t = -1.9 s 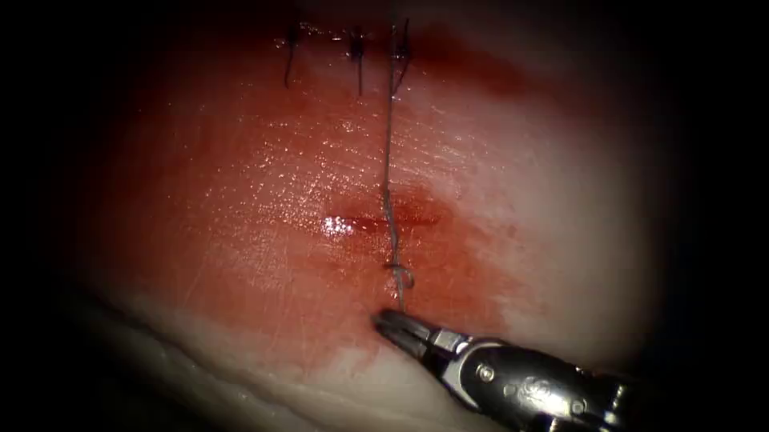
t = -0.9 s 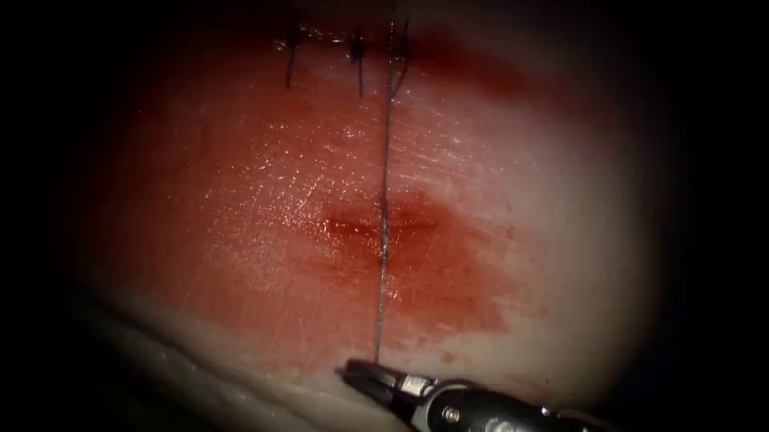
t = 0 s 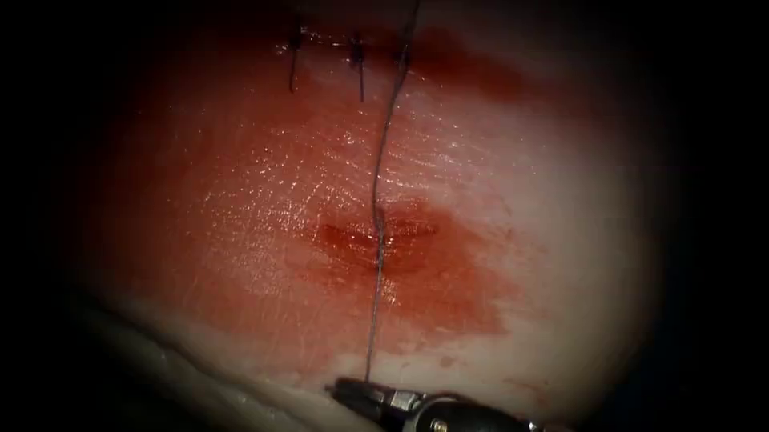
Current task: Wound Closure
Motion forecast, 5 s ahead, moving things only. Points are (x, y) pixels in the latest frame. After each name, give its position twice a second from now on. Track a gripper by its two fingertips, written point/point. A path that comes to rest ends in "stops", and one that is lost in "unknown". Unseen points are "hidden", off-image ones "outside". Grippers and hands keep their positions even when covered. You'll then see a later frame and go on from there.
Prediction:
curved suture needle: hidden hidden (125, 226) (166, 338) (204, 324) (212, 314) (211, 314) (208, 316) (207, 332) (207, 386) hidden
dark suture thread: (381, 210) (386, 214) (380, 204) (398, 240) (400, 238) (396, 238) (397, 246) (399, 257) (401, 257) (400, 237) (392, 263)
left gripper: outside outside (232, 108)/(234, 127) (261, 246)/(263, 262) (322, 246)/(323, 258) (329, 227)/(330, 240) (328, 228)/(329, 240) (326, 233)/(326, 245) (320, 254)/(321, 266) (309, 320)/(309, 332) outside
right gripper: (336, 382)/(330, 391) (369, 377)/(370, 430) (369, 311)/(356, 383) (341, 197)/(336, 210) (328, 224)/(327, 239) (325, 277)/(329, 292) (332, 318)/(346, 338) (342, 355)/(367, 383) (364, 374)/(372, 384) (383, 310)/(392, 319) (374, 278)/(382, 287)

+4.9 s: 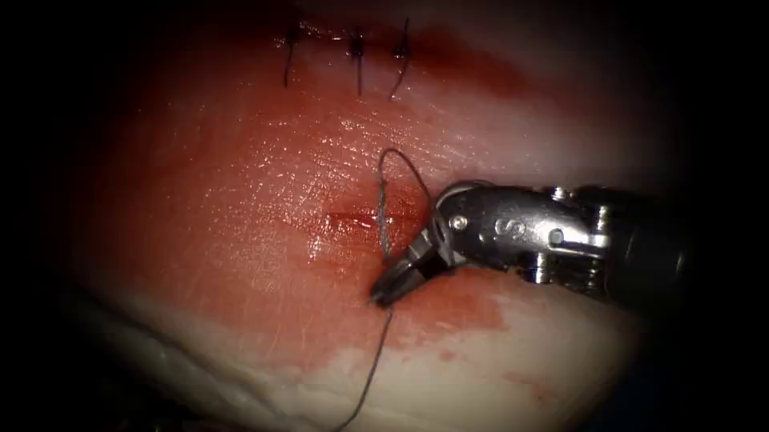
dark suture thread: (392, 262) (392, 266) (388, 260) (384, 254) (378, 250) (372, 251) (371, 251) (372, 250) (373, 249) stops
right gripper: (371, 295)/(380, 305) (386, 208)/(392, 216) (386, 170)/(392, 179) (383, 134)/(390, 144) (369, 114)/(376, 125) (356, 115)/(362, 126) (354, 114)/(360, 124) (358, 105)/(363, 116) (361, 96)/(366, 107) (377, 71)/(382, 115) (389, 78)/(393, 138)

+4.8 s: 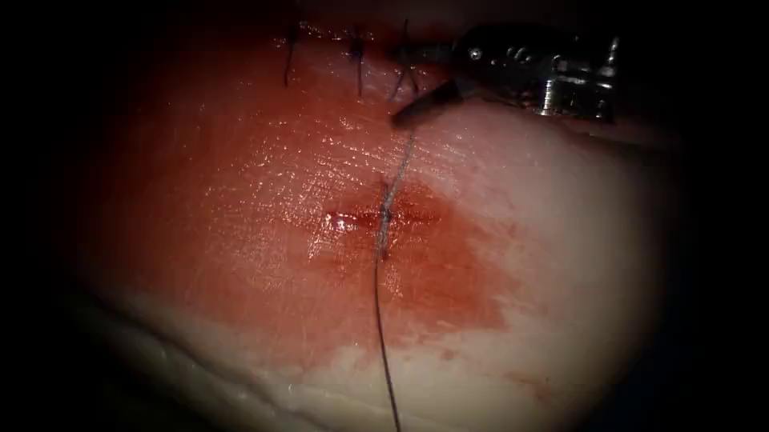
curved suture needle: hidden hidden hidden hidden (154, 295) (243, 318) (248, 302) (255, 296) (241, 293) (235, 292) (219, 260)
dark suture thread: (387, 246) (367, 248) (346, 249) (364, 236) (390, 218) (413, 228) (428, 199) (424, 191) (416, 193) (414, 193) (409, 194)
left gripper: outside outside outside outside (281, 210)/(282, 226) (367, 247)/(368, 260) (370, 232)/(370, 245) (377, 226)/(376, 240) (362, 223)/(362, 238) (355, 223)/(355, 237) (340, 193)/(340, 207)
right gripper: (389, 53)/(394, 122) (389, 116)/(391, 161) (388, 179)/(389, 199) (358, 211)/(357, 225) (320, 235)/(318, 248) (350, 169)/(339, 202) (446, 109)/(399, 161) (433, 95)/(385, 134) (417, 96)/(370, 129) (405, 98)/(372, 121) (386, 121)/(378, 131)

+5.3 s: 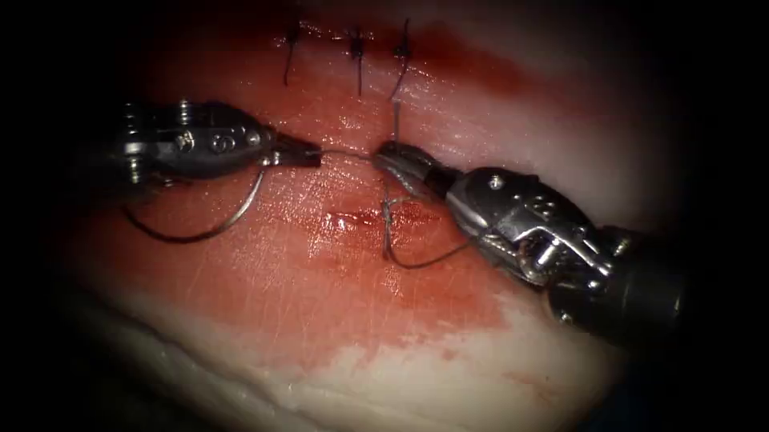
dark suture thread: (404, 197) (401, 193) (399, 189) (395, 186) (389, 186) (389, 186) (387, 186) (386, 195) (384, 206) (379, 205) (388, 210)
right gripper: (382, 146)/(374, 157) (386, 187)/(379, 197) (391, 227)/(384, 237) (393, 264)/(387, 273) (389, 282)/(383, 292) (385, 284)/(379, 294) (381, 283)/(375, 293) (375, 312)/(370, 320) (369, 348)/(365, 355) (367, 366)/(364, 372) (380, 330)/(367, 420)

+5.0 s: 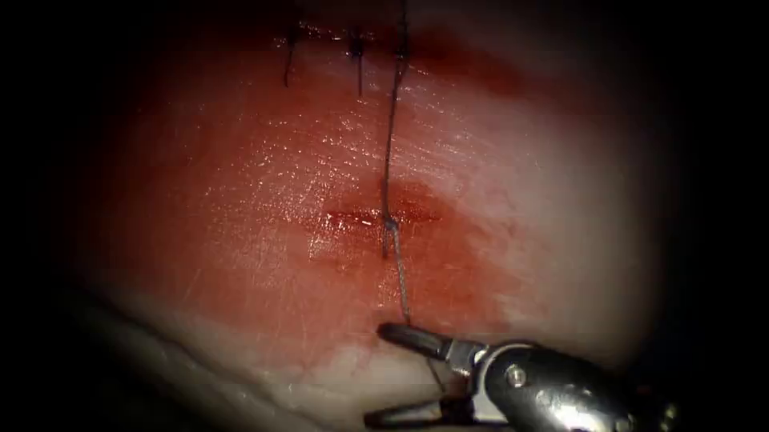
dark suture thread: (388, 210) (392, 210) (392, 210) (388, 211) (385, 213) (385, 214) (388, 214) (388, 214) (399, 270) (402, 282) (402, 282)
dark suture thread length: hidden hidden hidden hidden hidden hidden hidden hidden (383, 142) (560, 192) (561, 196)
right gripper: (380, 330)/(367, 420) (422, 167)/(401, 240) (373, 149)/(348, 214) (348, 161)/(332, 206) (324, 174)/(315, 198) (318, 178)/(310, 205) (342, 170)/(321, 235) (320, 156)/(296, 221) (309, 187)/(305, 198) (616, 127)/(592, 193) (626, 125)/(603, 189)

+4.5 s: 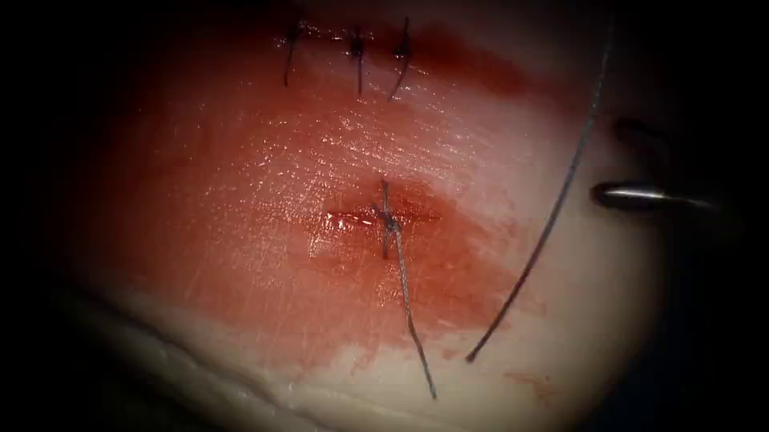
dark suture thread: (402, 282) (402, 282) (402, 282) (402, 282) (402, 282) (402, 282) (402, 282) (402, 280) (396, 253) (389, 237) (381, 222)
left gripper: outside outside outside (506, 44)/(500, 53) (465, 187)/(459, 245) (445, 321)/(415, 382) (452, 341)/(416, 403) (445, 353)/(431, 383) (431, 311)/(425, 322) (414, 256)/(409, 269) (396, 202)/(393, 216)
right gripper: (616, 127)/(592, 193) (626, 125)/(603, 189) (635, 124)/(613, 185) (643, 124)/(620, 185) (638, 121)/(615, 184) (634, 121)/(611, 187) (630, 122)/(606, 188) (624, 125)/(598, 192) (577, 124)/(549, 197) (483, 161)/(461, 237) (390, 198)/(372, 278)

